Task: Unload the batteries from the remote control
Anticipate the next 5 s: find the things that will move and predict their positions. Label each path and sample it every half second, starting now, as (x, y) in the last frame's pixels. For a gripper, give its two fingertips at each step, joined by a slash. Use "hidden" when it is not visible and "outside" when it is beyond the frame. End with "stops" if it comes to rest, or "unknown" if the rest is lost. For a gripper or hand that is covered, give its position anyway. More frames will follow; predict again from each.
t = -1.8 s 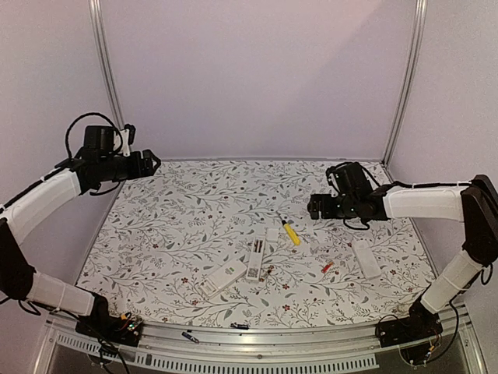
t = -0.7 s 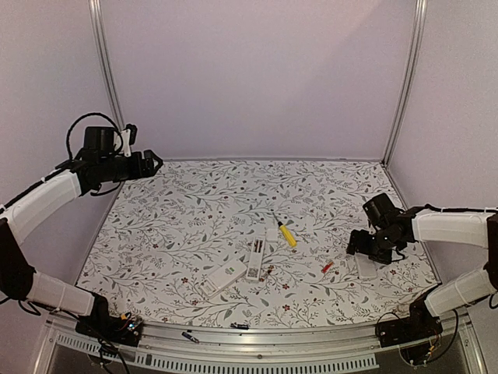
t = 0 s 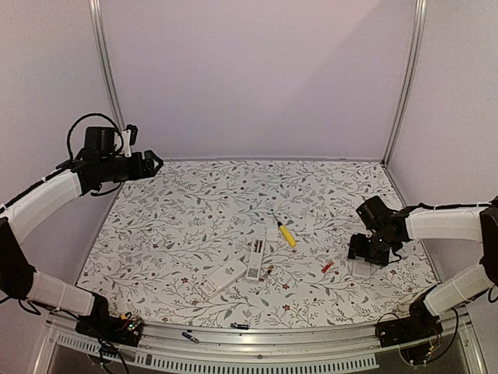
white remote with red batteries: (362, 260) (362, 260) (357, 255) (339, 250) (313, 251) (288, 252) (275, 253) stops
white battery cover: hidden hidden hidden hidden hidden hidden (261, 240) (264, 237) (266, 236) (261, 232) (239, 213)
robot's left gripper: (140, 168)/(162, 163) (140, 168)/(162, 163) (142, 169)/(164, 164) (172, 181)/(193, 178) (233, 224)/(250, 221) (249, 229)/(263, 226) (258, 233)/(267, 232) (259, 234)/(263, 234) (261, 233)/(263, 233) (258, 228)/(259, 228) (234, 209)/(234, 209)
robot's right gripper: (349, 255)/(371, 260) (352, 256)/(370, 259) (351, 254)/(368, 256) (322, 237)/(337, 236) (276, 252)/(289, 245) (267, 253)/(279, 246) (265, 255)/(277, 246) (266, 255)/(278, 247) stops

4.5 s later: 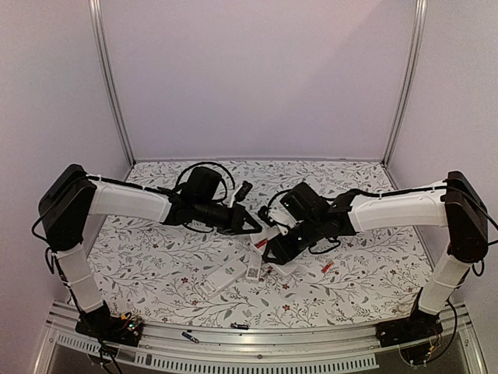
white remote with red batteries: (275, 256) (277, 256) (278, 256) (280, 256) (286, 260) (299, 269) (298, 272) stops
white battery cover: (263, 233) (240, 213) (221, 212) (221, 224) (221, 233) stops
robot's left gripper: (259, 229)/(260, 229) (236, 210)/(236, 210) (218, 206)/(219, 206) (214, 220)/(220, 221) (208, 217)/(224, 220) (197, 204)/(217, 205) (196, 207)/(217, 206) (195, 204)/(217, 203) (166, 158)/(188, 155) (153, 169)/(175, 167) (153, 169)/(175, 167)
robot's right gripper: (266, 257)/(278, 248) (268, 257)/(280, 249) (268, 256)/(281, 248) (269, 257)/(282, 249) (274, 259)/(288, 252) (287, 270)/(301, 262) (288, 274)/(301, 266) (283, 275)/(304, 263) (297, 225)/(314, 221) (290, 233)/(303, 229) (286, 239)/(296, 236)

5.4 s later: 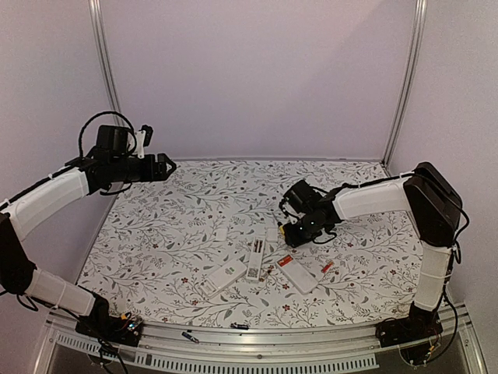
yellow-handled screwdriver: (285, 232) (285, 232) (269, 202) (246, 214) (242, 216) (240, 217) (240, 216) (234, 203) (236, 184) (249, 182) (257, 185)
robot's left gripper: (153, 169)/(175, 167) (155, 169)/(176, 167) (178, 167)/(192, 169) (207, 183)/(212, 189) (217, 195)/(217, 198) (218, 198)/(218, 200) (219, 199)/(219, 199) (214, 194)/(214, 194) (208, 178)/(208, 178) (219, 175)/(219, 175) (227, 180)/(227, 180)
robot's right gripper: (287, 242)/(295, 239) (290, 239)/(294, 238) (275, 216)/(278, 214) (257, 228)/(258, 227) (251, 227)/(252, 225) (250, 230)/(251, 229) (250, 231)/(251, 229) (254, 214)/(262, 205) (268, 186)/(274, 181) (277, 190)/(278, 187) (272, 186)/(272, 184)

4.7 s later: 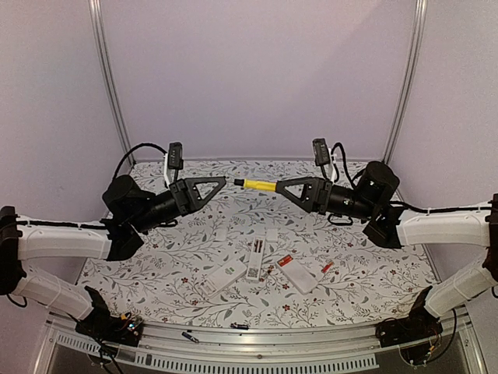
yellow-handled screwdriver: (255, 185) (258, 185) (259, 186) (275, 189) (310, 205) (320, 250) (322, 265) (321, 271) (321, 269) (324, 255) (325, 254)
white remote with red batteries: (297, 274) (297, 274) (297, 274) (297, 274) (297, 274) (297, 274) (296, 275) (288, 279) (279, 280) stops
robot's left gripper: (225, 180)/(225, 180) (228, 181)/(228, 181) (230, 181)/(230, 181) (233, 189)/(237, 186) (264, 233)/(276, 226) (276, 249)/(292, 240) (271, 259)/(288, 252) (271, 261)/(288, 255) (262, 270)/(281, 271) (265, 271)/(282, 279) (261, 276)/(278, 286)
robot's right gripper: (277, 186)/(277, 185) (270, 187)/(270, 186) (270, 187)/(270, 186) (276, 187)/(277, 187) (317, 211)/(321, 211) (326, 252)/(330, 252) (327, 262)/(331, 262) (323, 273)/(326, 273) (327, 264)/(331, 263) (330, 253)/(334, 253) (331, 252)/(335, 252)

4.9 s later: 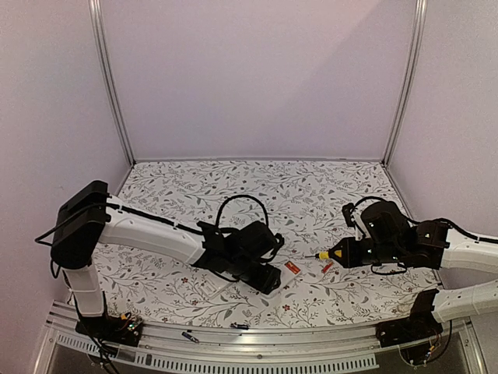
yellow-handled screwdriver: (325, 255) (326, 253) (326, 253) (324, 254) (322, 258) (319, 260) (318, 261) (316, 261) (314, 258) (315, 255) (321, 248)
robot's left gripper: (262, 276)/(279, 285) (262, 281)/(278, 292) (259, 282)/(276, 295) (259, 281)/(275, 294) (260, 279)/(272, 293) (258, 274)/(266, 289) stops
robot's right gripper: (331, 253)/(335, 252) (331, 251)/(335, 251) (331, 251)/(335, 251) (331, 250)/(335, 250) (329, 250)/(333, 249) (324, 258)/(328, 257) (320, 257)/(324, 255) (320, 258)/(324, 256) (317, 255)/(321, 254) (317, 251)/(321, 251) (323, 246)/(327, 245)

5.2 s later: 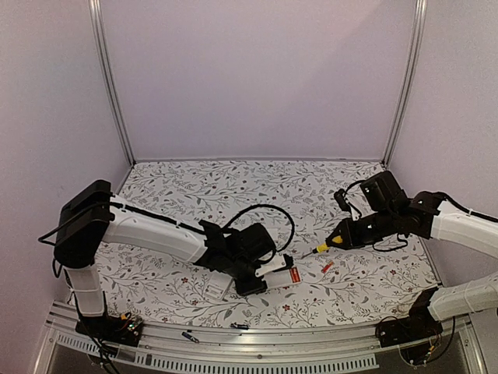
yellow-handled screwdriver: (324, 246) (325, 250) (322, 252) (317, 260) (313, 263) (312, 263) stops
robot's left gripper: (258, 273)/(262, 290) (254, 269)/(259, 291) (243, 252)/(251, 273) (236, 244)/(251, 260) (249, 249)/(267, 259) (247, 256)/(264, 265) (248, 261)/(261, 269) (253, 262)/(265, 269) (257, 261)/(267, 268) stops
robot's right gripper: (328, 242)/(332, 242) (330, 242)/(334, 242) (326, 249)/(329, 248) (318, 261)/(322, 260) (317, 262)/(320, 260) (315, 259)/(319, 257) (313, 260)/(317, 258) stops

